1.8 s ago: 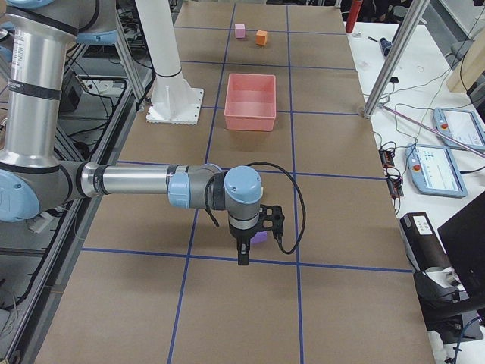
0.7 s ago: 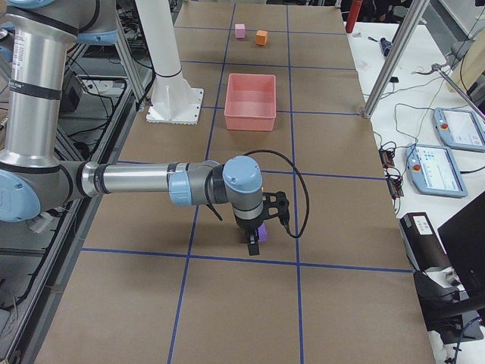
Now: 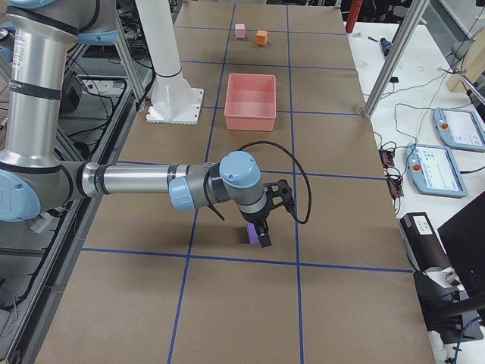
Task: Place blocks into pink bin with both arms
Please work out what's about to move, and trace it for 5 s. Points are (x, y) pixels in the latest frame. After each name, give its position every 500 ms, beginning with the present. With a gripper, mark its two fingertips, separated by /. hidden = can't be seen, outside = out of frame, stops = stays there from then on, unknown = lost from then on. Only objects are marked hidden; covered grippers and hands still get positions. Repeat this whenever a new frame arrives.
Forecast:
orange block: (261, 38) (261, 38) (261, 38) (261, 38) (262, 38) (262, 38) (262, 38) (263, 37) (265, 38) (254, 60) (248, 81)
robot's left gripper: outside outside/(272, 4) (274, 19)/(270, 24) (269, 28)/(265, 34) (265, 32)/(262, 38) (263, 35)/(259, 41) (262, 38)/(260, 42) (264, 37)/(261, 40) (267, 37)/(264, 41) (257, 59)/(256, 63) (245, 75)/(244, 81)
robot's right gripper: (260, 216)/(267, 242) (260, 213)/(268, 239) (260, 213)/(267, 239) (259, 213)/(267, 239) (259, 215)/(266, 240) (258, 216)/(266, 242) (258, 217)/(266, 243) (258, 216)/(266, 242) (259, 208)/(265, 234) (264, 195)/(267, 220) (266, 181)/(267, 204)

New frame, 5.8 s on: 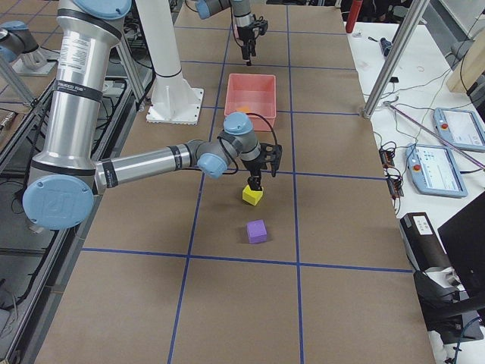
yellow block: (252, 195) (252, 193) (253, 193) (253, 192) (253, 189) (258, 168) (265, 139) (265, 111) (262, 85) (251, 94) (253, 93)
robot's left gripper: (255, 57)/(250, 66) (256, 56)/(251, 65) (256, 56)/(251, 65) (256, 57)/(251, 66) (266, 49)/(260, 59) (277, 29)/(269, 37) (269, 15)/(261, 22) (254, 15)/(247, 21) (247, 14)/(243, 19) stops
robot's right gripper: (264, 170)/(258, 188) (261, 174)/(252, 191) (259, 180)/(250, 197) (258, 187)/(249, 203) (258, 186)/(252, 197) (258, 166)/(256, 177) (266, 137)/(267, 147) (271, 99)/(272, 109) (262, 80)/(264, 89) (255, 69)/(256, 81) (262, 68)/(263, 81)

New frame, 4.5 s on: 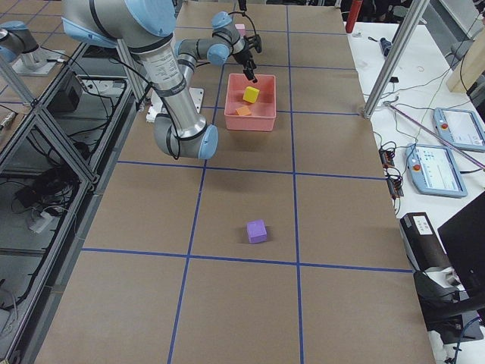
pink block: (239, 31) hidden hidden (239, 31) (239, 31) (239, 31) (239, 31) (248, 37) (256, 43) (258, 64) (258, 89)
robot's left gripper: (245, 14)/(244, 18) (244, 14)/(244, 19) (241, 19)/(241, 24) (240, 23)/(240, 29) (240, 25)/(239, 31) (240, 29)/(239, 35) (240, 32)/(239, 38) (241, 35)/(240, 39) (255, 44)/(253, 48) (263, 51)/(262, 57) (255, 67)/(254, 75)
robot's right gripper: (255, 68)/(256, 81) (262, 68)/(264, 81) (270, 77)/(274, 89) (275, 84)/(281, 97) (279, 95)/(286, 108) (280, 108)/(289, 120) (279, 117)/(288, 130) (278, 140)/(289, 155) (276, 174)/(288, 192) (265, 208)/(276, 227) (255, 225)/(264, 246)

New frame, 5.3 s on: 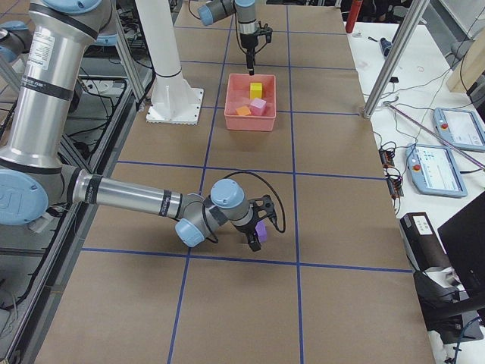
purple block: (256, 231) (256, 231) (256, 231) (257, 230) (262, 224) (272, 198) (285, 161) (284, 117) (271, 108) (257, 104) (243, 100)
robot's left gripper: (254, 67)/(252, 76) (252, 68)/(250, 77) (252, 68)/(250, 77) (252, 69)/(250, 78) (256, 65)/(254, 74) (275, 42)/(269, 51) (282, 17)/(275, 25) (278, 3)/(272, 11) outside outside outside
robot's right gripper: (253, 223)/(259, 246) (253, 218)/(260, 239) (253, 221)/(260, 241) (252, 224)/(259, 244) (254, 224)/(259, 238) (270, 200)/(275, 212) (281, 159)/(285, 172) (281, 113)/(282, 125) (270, 84)/(269, 94) (250, 73)/(247, 81) (247, 70)/(244, 82)

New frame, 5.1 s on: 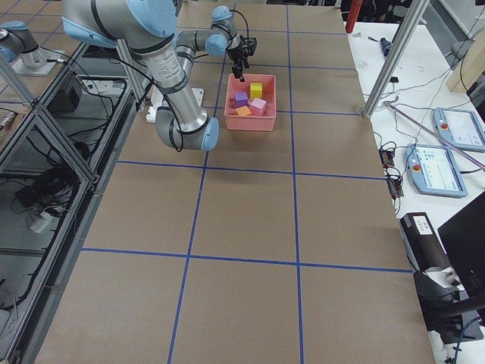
robot's right gripper: (247, 69)/(243, 82) (261, 68)/(259, 81) (286, 90)/(289, 104) (293, 133)/(301, 149) (275, 186)/(280, 207) (257, 215)/(261, 239) (246, 227)/(248, 251) (243, 230)/(245, 255) stops

